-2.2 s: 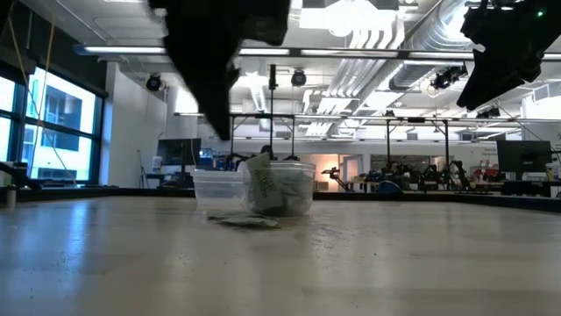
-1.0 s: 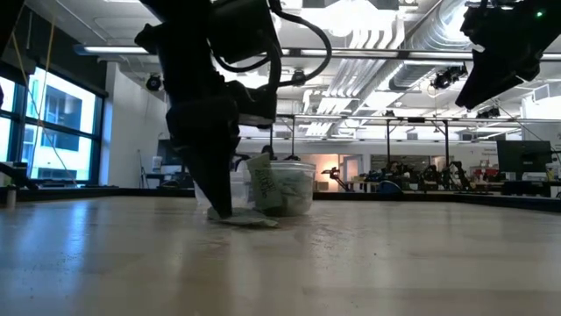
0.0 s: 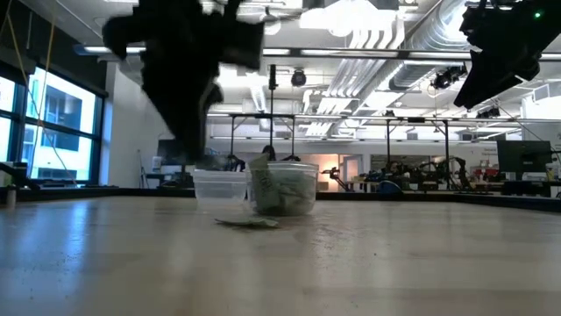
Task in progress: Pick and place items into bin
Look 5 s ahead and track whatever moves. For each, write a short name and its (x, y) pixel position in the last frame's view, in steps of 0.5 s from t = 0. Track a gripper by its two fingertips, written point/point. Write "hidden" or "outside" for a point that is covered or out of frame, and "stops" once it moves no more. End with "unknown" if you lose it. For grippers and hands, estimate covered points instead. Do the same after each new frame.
green tea packet: (208, 162) (265, 148) (283, 160) (302, 144) (303, 174) stops
green tea packet: (248, 223) (248, 223) (248, 223) (248, 223) (248, 223) (248, 223) (248, 223) (248, 223) (249, 217) (256, 185) (263, 153)
round clear plastic tub: (282, 189) (282, 189) (297, 189) stops
pale green printed tea packet: (264, 182) (264, 182) (274, 183) (284, 183) stops
robot's left gripper: (199, 164)/(197, 164) (273, 138)/(272, 138) (278, 164)/(275, 165) (304, 137)/(303, 138) (305, 173)/(303, 174) (301, 178)/(297, 181) (308, 124)/(304, 122) (287, 139)/(257, 137) (276, 197)/(246, 204) (253, 223)/(227, 230) (245, 204)/(242, 206)

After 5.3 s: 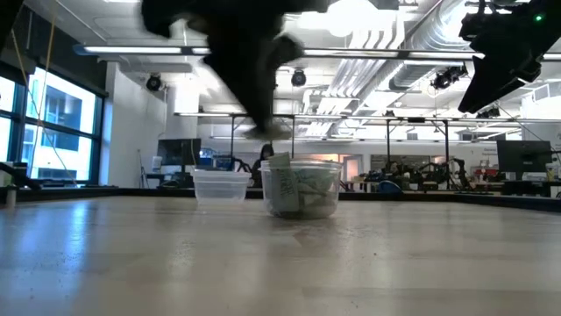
green tea packet: (267, 133) (306, 163) (303, 172) stops
pale green printed tea packet: (283, 183) (283, 183) (270, 182) (266, 184) stops
robot's left gripper: (264, 137)/(262, 137) (310, 156)/(309, 157) (306, 169)/(304, 170) (304, 170)/(301, 170) (316, 117)/(313, 112) outside outside (200, 29)/outside (139, 62)/(127, 36) (131, 122)/(126, 103) (128, 127)/(123, 108)
robot's right gripper: (462, 111)/(470, 111) (465, 113)/(472, 112) (465, 113)/(473, 113) (465, 113)/(473, 113) (466, 114)/(473, 114) outside/(465, 18) outside/(484, 16) outside/(450, 23) (465, 15)/(445, 44) (444, 39)/(431, 64) (439, 47)/(428, 71)

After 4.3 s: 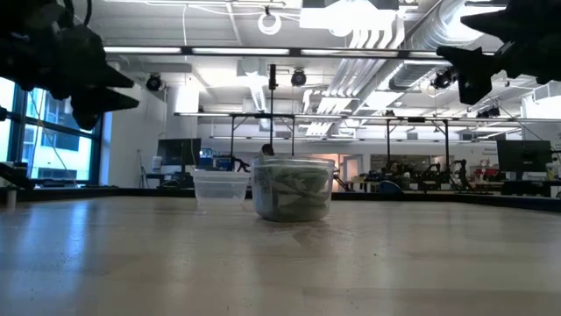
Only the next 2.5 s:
robot's left gripper: (139, 104)/(134, 83) (128, 127)/(123, 108) stops
robot's right gripper: (461, 20)/(439, 49) (439, 47)/(428, 71) stops

